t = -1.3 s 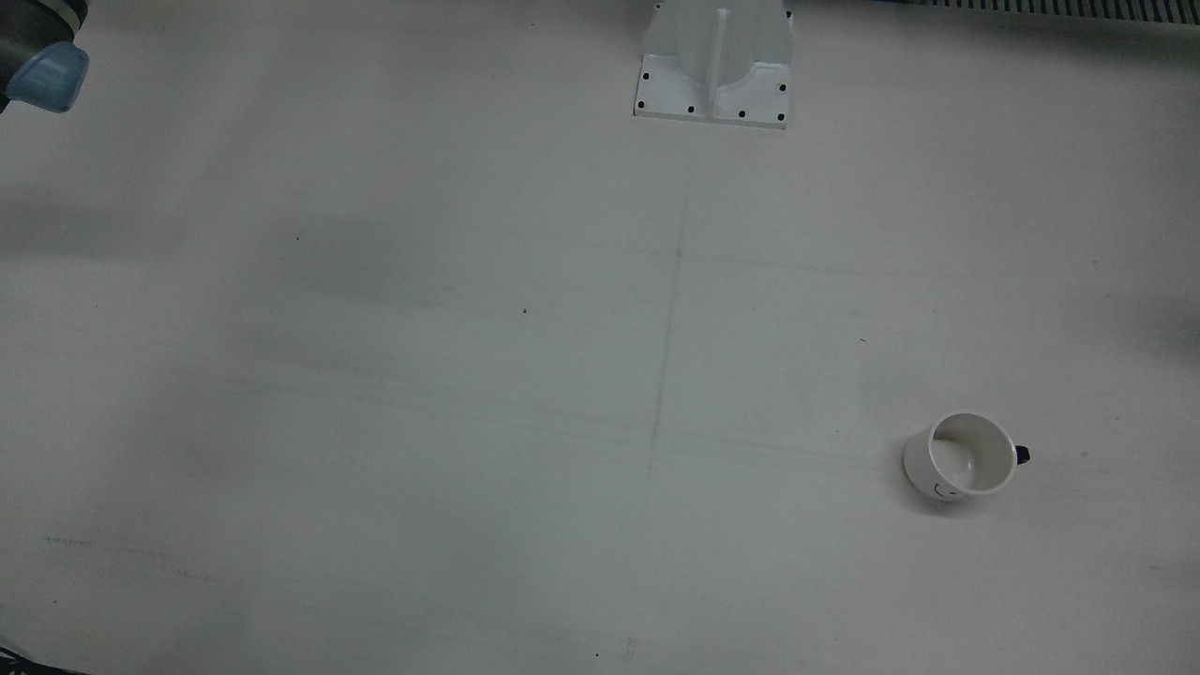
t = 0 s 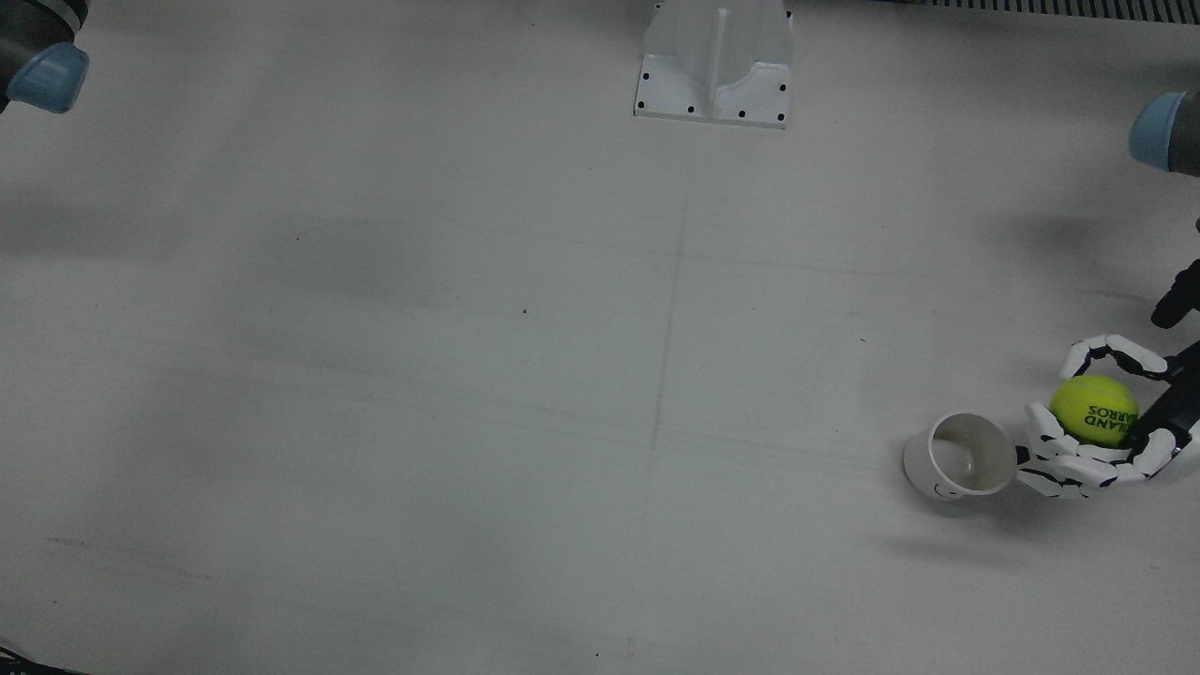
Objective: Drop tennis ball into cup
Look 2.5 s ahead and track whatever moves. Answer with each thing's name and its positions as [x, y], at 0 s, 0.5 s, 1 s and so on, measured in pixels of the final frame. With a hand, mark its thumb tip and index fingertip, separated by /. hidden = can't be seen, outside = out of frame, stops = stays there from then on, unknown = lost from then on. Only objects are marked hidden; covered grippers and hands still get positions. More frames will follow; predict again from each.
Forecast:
yellow tennis ball: [1093, 414] [1075, 418] [1058, 421] [1036, 427] [998, 443] [961, 458]
five-fingered robot hand: [1065, 375]/[1031, 405] [1045, 380]/[1006, 427] [1026, 386]/[981, 448] [1011, 390]/[962, 465] outside outside

